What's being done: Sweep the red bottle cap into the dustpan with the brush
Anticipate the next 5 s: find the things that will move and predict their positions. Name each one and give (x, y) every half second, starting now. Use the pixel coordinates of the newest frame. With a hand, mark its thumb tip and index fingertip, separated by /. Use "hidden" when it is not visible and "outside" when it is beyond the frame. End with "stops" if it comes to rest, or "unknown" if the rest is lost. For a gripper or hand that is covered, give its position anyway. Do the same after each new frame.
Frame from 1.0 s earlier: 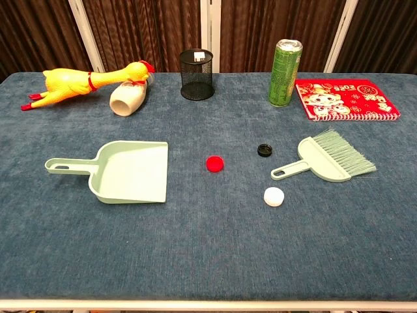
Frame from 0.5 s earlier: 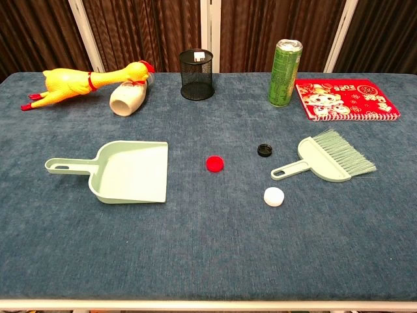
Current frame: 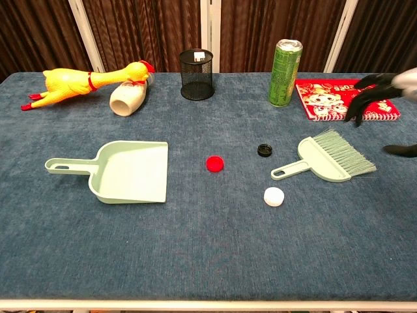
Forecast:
pale green hand brush: (328, 158) (328, 158) (328, 158) (328, 158) (335, 145) (352, 112) (365, 90) (363, 97) (361, 106) (351, 117) (304, 138)
pale green dustpan: (122, 171) (122, 171) (122, 171) (122, 171) (122, 171) (122, 171) (122, 171) (122, 171) (122, 171) (125, 171) (136, 170)
left robot hand: outside outside outside outside outside (0, 134)/(7, 95) (29, 167)/(53, 128) (63, 186)/(77, 154) (73, 178)/(76, 157) (77, 176)/(77, 157) (88, 172)/(88, 155)
right robot hand: (384, 149)/(347, 120) (313, 173)/(280, 151) (302, 177)/(277, 158) (300, 177)/(283, 163) (305, 158)/(294, 146) (322, 112)/(312, 98) (337, 82)/(327, 67) (335, 90)/(326, 75) (332, 99)/(323, 84) (323, 110)/(313, 95) (279, 129)/(271, 115)

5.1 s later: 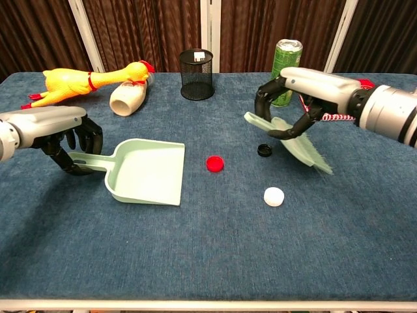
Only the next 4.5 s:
pale green hand brush: (293, 142) (252, 154) (214, 158) (225, 164) (268, 172) (247, 174) (216, 156) (242, 135) (314, 140) (332, 163)
pale green dustpan: (138, 170) (154, 172) (169, 174) (178, 174) (184, 173) (193, 174) (201, 173) stops
red bottle cap: (215, 164) (215, 164) (209, 172) (208, 177) (213, 176) (222, 178) (221, 177) (211, 173) stops
black bottle cap: (265, 150) hidden hidden hidden (213, 164) (217, 165) hidden hidden (212, 157) (212, 157)
white bottle cap: (274, 196) (274, 196) (274, 196) (274, 196) (274, 196) (256, 196) (228, 192) (215, 187) stops
left robot hand: (91, 171)/(91, 155) (108, 170)/(108, 154) (123, 171)/(122, 154) (131, 169)/(131, 153) (136, 166)/(137, 150) (146, 166)/(146, 150) (155, 164)/(154, 149) (158, 156)/(160, 141) (132, 130)/(137, 107) (93, 104)/(98, 73)
right robot hand: (269, 133)/(261, 119) (226, 145)/(219, 131) (187, 146)/(180, 131) (199, 148)/(192, 132) (244, 157)/(237, 139) (224, 157)/(218, 140) (193, 139)/(189, 122) (219, 120)/(214, 104) (293, 132)/(279, 117) (315, 157)/(292, 146)

